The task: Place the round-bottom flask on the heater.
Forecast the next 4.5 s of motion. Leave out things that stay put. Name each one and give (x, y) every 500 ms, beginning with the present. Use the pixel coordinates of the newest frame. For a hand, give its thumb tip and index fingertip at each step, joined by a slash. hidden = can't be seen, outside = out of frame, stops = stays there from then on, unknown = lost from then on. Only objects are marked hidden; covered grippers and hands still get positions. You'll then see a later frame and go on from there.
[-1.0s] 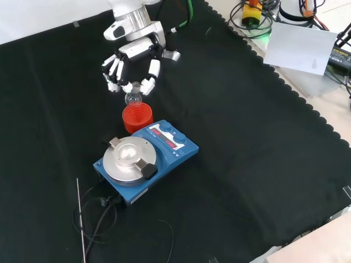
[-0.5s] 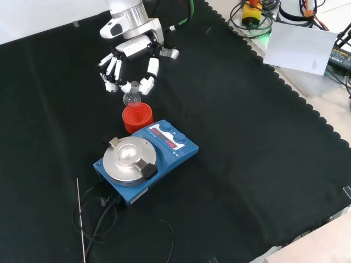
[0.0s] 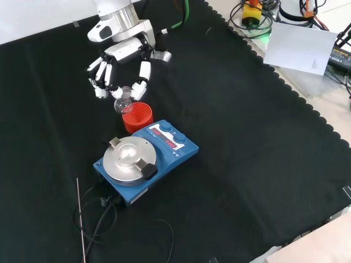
clear round-bottom flask: (123, 102) (123, 119) (132, 138) (136, 144) (132, 146) (131, 146) (129, 146) (128, 148) stops
white robot hand: (133, 96)/(119, 95) (134, 112)/(119, 113) (142, 130)/(127, 134) (146, 136)/(132, 139) (143, 138)/(128, 141) (141, 138)/(126, 141) (138, 139)/(124, 141) (137, 140)/(123, 143) (136, 140)/(121, 144) (140, 138)/(109, 145)

